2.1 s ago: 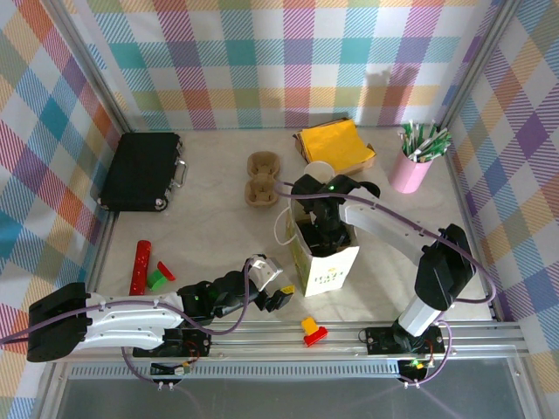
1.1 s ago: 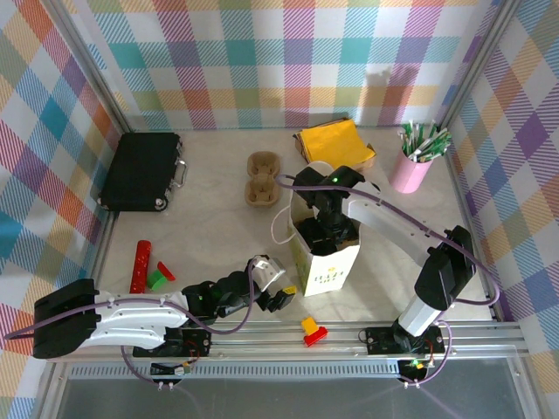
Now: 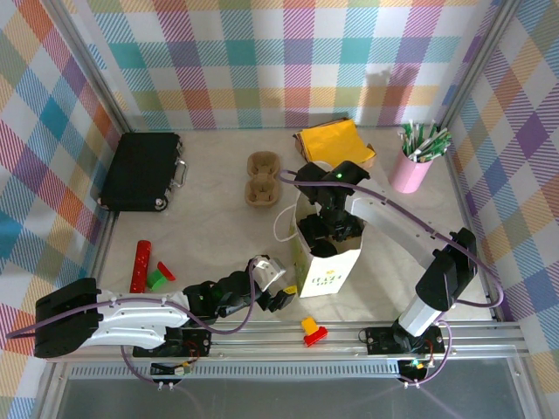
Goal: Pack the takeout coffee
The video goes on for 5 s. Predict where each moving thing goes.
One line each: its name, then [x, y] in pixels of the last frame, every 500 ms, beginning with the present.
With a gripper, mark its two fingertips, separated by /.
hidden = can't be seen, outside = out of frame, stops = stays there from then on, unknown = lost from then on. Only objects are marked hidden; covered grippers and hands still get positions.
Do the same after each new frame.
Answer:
robot's left gripper: [275, 262]/[294, 285] [276, 263]/[294, 285] [277, 263]/[296, 285] [279, 266]/[297, 287] [279, 265]/[297, 287] [277, 264]/[296, 285] [267, 249]/[288, 270] [229, 226]/[255, 237] [228, 216]/[255, 226] stops
robot's right gripper: [312, 245]/[343, 238] [313, 245]/[345, 237] [313, 243]/[344, 236] [312, 238]/[344, 230] [313, 224]/[346, 218] [319, 206]/[354, 200] [373, 160]/[409, 163] [408, 126]/[434, 135] [416, 118]/[436, 128] [409, 125]/[420, 130] [411, 127]/[417, 130]

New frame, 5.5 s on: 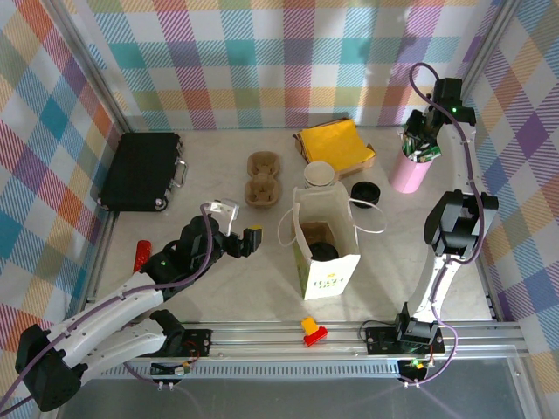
white wrapped straw: [417, 152] [415, 154] [417, 149] [425, 144] [408, 141] [366, 164] [339, 191] [325, 208] [318, 217] [311, 227] [309, 229]
robot's left gripper: [231, 217]/[257, 227] [231, 217]/[257, 226] [230, 217]/[257, 226] [228, 217]/[254, 227] [224, 219]/[250, 229] [225, 220]/[249, 229] [227, 222]/[250, 230] stops
robot's right gripper: [411, 131]/[415, 133] [413, 132]/[414, 133] [420, 126]/[421, 126] [436, 109]/[436, 110] [426, 100]/[426, 100] [392, 120]/[392, 120] [333, 171]/[334, 171] [319, 183]/[327, 183] [323, 157]/[338, 155] [324, 161]/[341, 158] [355, 133]/[374, 134]

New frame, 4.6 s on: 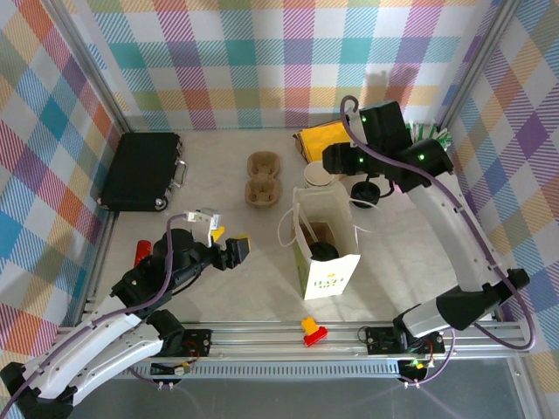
yellow napkin: [335, 146] [335, 146] [335, 146] [335, 146] [334, 147] [333, 148] [333, 147] [333, 142] [335, 132] [334, 120] [329, 107]
robot's left gripper: [224, 228]/[247, 236] [225, 223]/[249, 231] [218, 217]/[243, 225] [220, 217]/[245, 224] [220, 215]/[245, 222] [222, 215]/[247, 222] [221, 215]/[246, 222] [219, 215]/[245, 221] [218, 214]/[244, 221] stops
robot's right gripper: [328, 158]/[347, 156] [352, 132]/[371, 133] [336, 139]/[354, 139] [334, 145]/[352, 145] [333, 148]/[350, 147] [335, 148]/[353, 148] [336, 153]/[352, 154] [339, 154]/[344, 155] [339, 142]/[343, 143] [347, 117]/[348, 117] [349, 97]/[353, 97]

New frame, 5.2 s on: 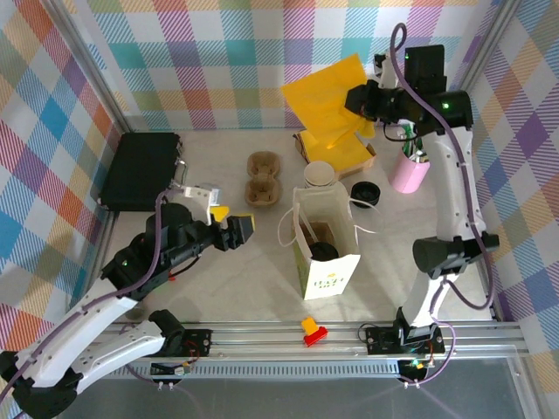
yellow napkin: [328, 101] [315, 161] [310, 201] [316, 213] [321, 221] [324, 225] [326, 227] stops
robot's left gripper: [228, 209]/[252, 216] [259, 211]/[277, 212] [281, 221]/[298, 221] [294, 220]/[304, 220] [296, 219]/[300, 219] [296, 219]/[299, 219] [294, 219]/[297, 219] [294, 219]/[296, 219] [295, 220]/[297, 220] [292, 220]/[296, 220] [277, 193]/[299, 194]
robot's right gripper: [344, 102]/[345, 103] [334, 162]/[335, 162] [319, 208]/[319, 208] [321, 217]/[322, 217] [324, 228]/[325, 228] [333, 230]/[334, 230] [334, 233]/[337, 233] [320, 218]/[332, 217] [308, 220]/[315, 219] [314, 222]/[325, 221] [323, 180]/[343, 178]

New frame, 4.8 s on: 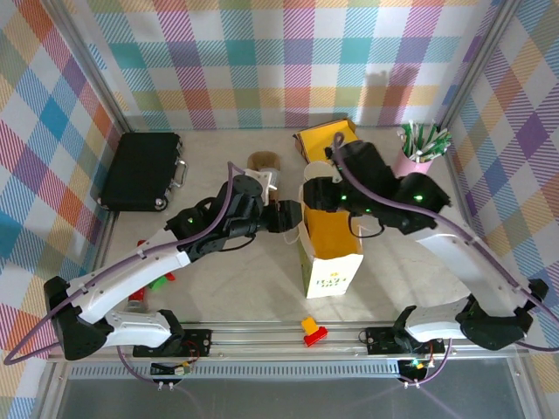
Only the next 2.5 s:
robot's left gripper: [285, 210]/[301, 210] [223, 170]/[256, 168] [150, 193]/[189, 185] [139, 222]/[173, 210] [151, 235]/[182, 224] [172, 217]/[203, 214]
robot's right gripper: [308, 191]/[325, 190] [378, 169]/[409, 173] [415, 189]/[452, 203] [401, 216]/[433, 228] [372, 218]/[401, 220] [363, 207]/[391, 203]

